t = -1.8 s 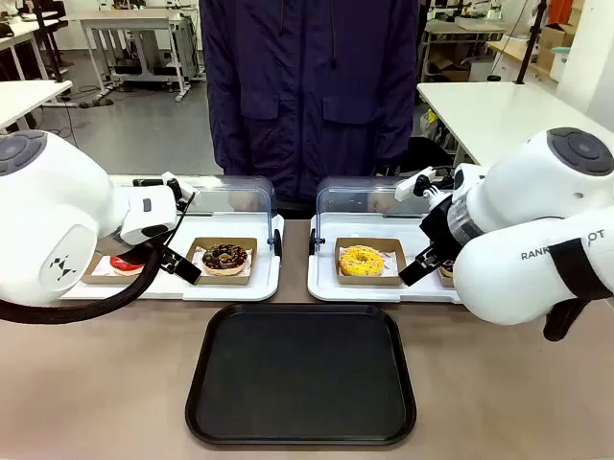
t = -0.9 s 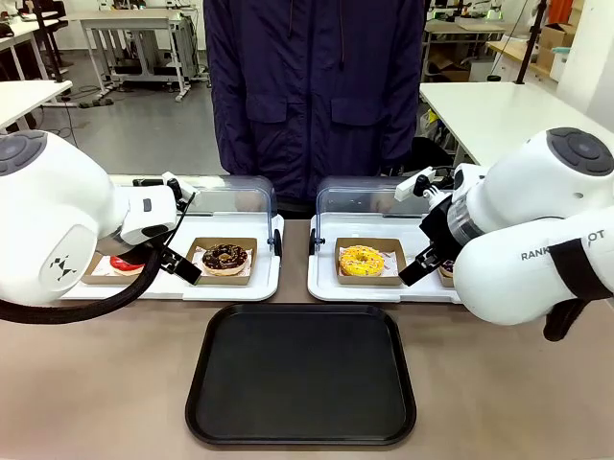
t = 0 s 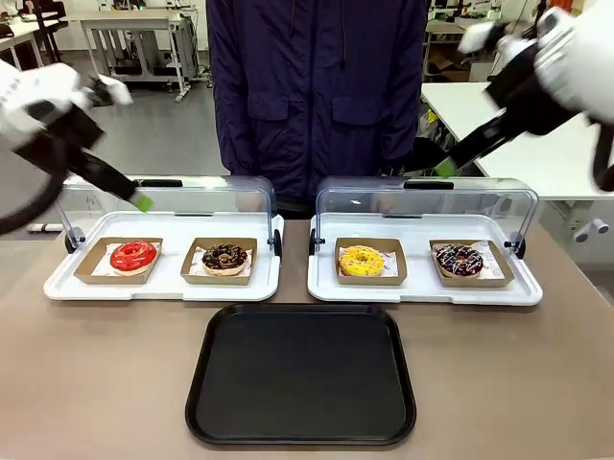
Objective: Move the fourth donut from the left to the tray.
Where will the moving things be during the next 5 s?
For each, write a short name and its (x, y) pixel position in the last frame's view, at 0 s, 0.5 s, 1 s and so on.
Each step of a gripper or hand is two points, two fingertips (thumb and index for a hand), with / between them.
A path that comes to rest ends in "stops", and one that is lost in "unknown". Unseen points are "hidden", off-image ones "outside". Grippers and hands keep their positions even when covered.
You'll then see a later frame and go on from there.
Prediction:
human hand on the right: (379, 202)/(385, 212) (379, 202)/(385, 212) (380, 202)/(386, 212) (380, 202)/(386, 212) (380, 202)/(386, 212) (380, 202)/(386, 212) (380, 202)/(386, 212) (380, 202)/(386, 212) (380, 202)/(386, 212) (416, 170)/(420, 184) (469, 143)/(473, 167)
robot's left gripper: (151, 211)/(126, 195) (31, 197)/(37, 179) outside/(7, 173) outside/(7, 164) stops
robot's right gripper: (467, 156)/(434, 171) (575, 137)/(564, 151) outside outside outside stops

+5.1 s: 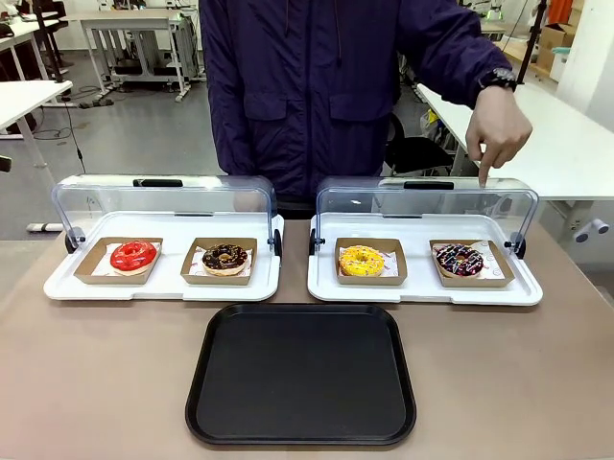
human hand on the left: (260, 202)/(253, 212) (253, 202)/(247, 212) (234, 202)/(228, 213) (242, 202)/(236, 213) (254, 202)/(248, 212) (261, 202)/(254, 212) (263, 202)/(256, 212) stops
robot's right gripper: outside outside outside outside (581, 156)/(589, 182) (533, 198)/(547, 232) (505, 230)/(514, 269) (490, 233)/(496, 272) (490, 236)/(496, 274) (489, 249)/(495, 286) (488, 249)/(495, 284)

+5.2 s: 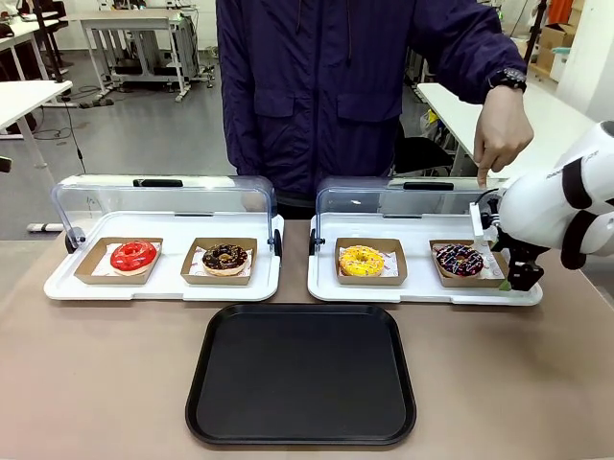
white-drizzled chocolate donut in cardboard box: (468, 263) (468, 262) (465, 262) (463, 258) (465, 255) (470, 249) (477, 241) (414, 254) (365, 285) (325, 327) (297, 356)
human hand on the right: (477, 163)/(482, 187) (476, 163)/(482, 187) (476, 163)/(482, 187) (476, 162)/(482, 187) (458, 164)/(465, 190) (387, 194)/(394, 208) (382, 201)/(389, 213) stops
robot's right gripper: (486, 251)/(492, 286) (480, 270)/(484, 286) (482, 267)/(486, 286) (484, 280)/(484, 281) (483, 280)/(483, 281) (491, 271)/(491, 272) (502, 269)/(502, 270) (444, 275)/(444, 276) (383, 309)/(383, 310) (348, 368)/(348, 369) (331, 384)/(331, 385)

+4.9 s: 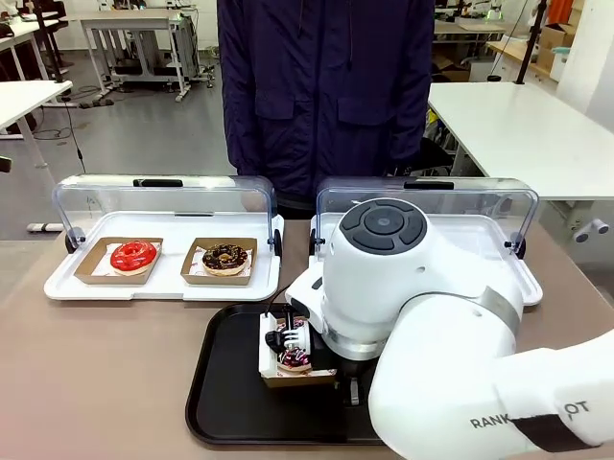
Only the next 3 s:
robot's right gripper: (334, 381)/(334, 382) (326, 394)/(327, 395) (327, 394)/(328, 396) (327, 376)/(330, 412) (323, 366)/(326, 410) (325, 340)/(328, 400) (328, 342)/(331, 401)

